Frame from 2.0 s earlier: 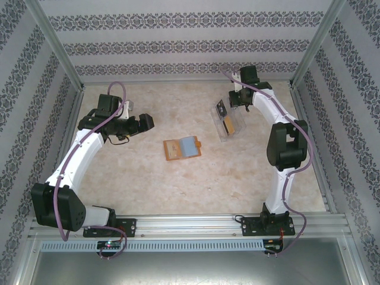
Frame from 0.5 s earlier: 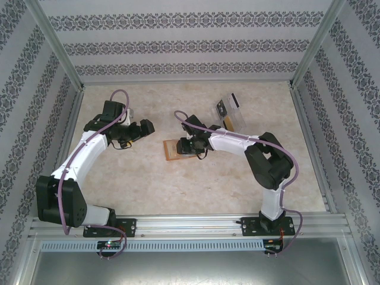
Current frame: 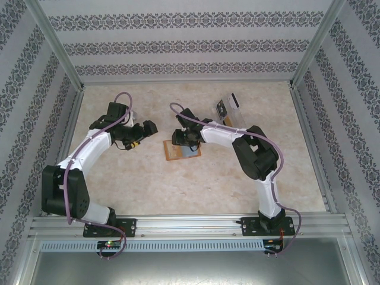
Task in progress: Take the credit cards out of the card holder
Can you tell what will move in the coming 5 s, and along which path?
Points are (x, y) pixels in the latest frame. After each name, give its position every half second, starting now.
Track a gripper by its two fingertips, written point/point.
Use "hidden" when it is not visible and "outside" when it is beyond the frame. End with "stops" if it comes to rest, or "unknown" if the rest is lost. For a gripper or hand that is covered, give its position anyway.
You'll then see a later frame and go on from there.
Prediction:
orange card holder: (182, 148) (190, 153) stops
gold credit card: (173, 150) (180, 153) (181, 154) (181, 154) (181, 154) (181, 154) (181, 154) (181, 154) (182, 154) (189, 152) (193, 151)
robot's left gripper: (140, 142)/(156, 133) (154, 147)/(167, 139) (170, 151)/(175, 148) (174, 152)/(177, 151) (175, 154)/(175, 154) (175, 154)/(175, 154) (175, 154)/(175, 154) (175, 154)/(175, 154) (174, 154)/(175, 154) (174, 154)/(176, 153) (176, 150)/(177, 149)
robot's right gripper: (176, 141)/(183, 142) (184, 146)/(191, 147) (187, 148)/(190, 149) (186, 149)/(189, 150) (189, 152)/(191, 153) (187, 151)/(189, 152) (186, 151)/(188, 152) (187, 152)/(189, 153) (187, 151)/(187, 152) (194, 150)/(194, 151) (193, 151)/(193, 151)

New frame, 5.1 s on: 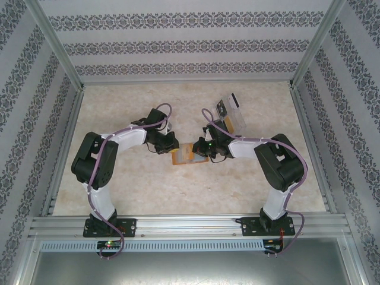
gold credit card: (193, 151) (191, 151) (203, 142) (217, 131) (229, 122) stops
robot's left gripper: (178, 149)/(179, 149) (181, 152)/(182, 152) (181, 152)/(181, 152) (167, 137)/(179, 134) (145, 130)/(165, 126) (139, 134)/(159, 132) (139, 135)/(159, 132) (139, 135)/(159, 132) (151, 144)/(168, 139) (170, 152)/(180, 148) (175, 156)/(181, 154)
robot's right gripper: (193, 151)/(193, 151) (191, 150)/(193, 151) (192, 149)/(193, 149) (210, 131)/(210, 131) (232, 119)/(232, 119) (229, 121)/(230, 121) (230, 123)/(230, 123) (227, 122)/(232, 121) (206, 134)/(215, 134) (198, 151)/(206, 152) (198, 155)/(206, 156)

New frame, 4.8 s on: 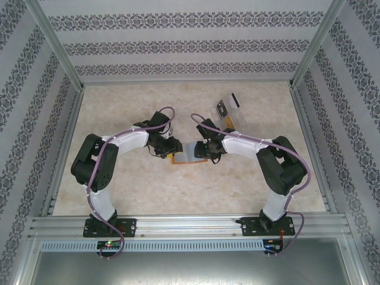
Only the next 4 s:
robot's left gripper: (174, 155)/(181, 152) (176, 157)/(180, 155) (176, 155)/(181, 153) (154, 131)/(169, 125) (108, 143)/(129, 135) (101, 145)/(122, 140) (109, 136)/(129, 134) stops
robot's right gripper: (198, 154)/(206, 155) (199, 156)/(202, 156) (194, 154)/(197, 154) (208, 128)/(224, 130) (256, 128)/(278, 135) (255, 132)/(276, 136) (247, 130)/(269, 131) (245, 132)/(266, 132) (249, 128)/(270, 129)

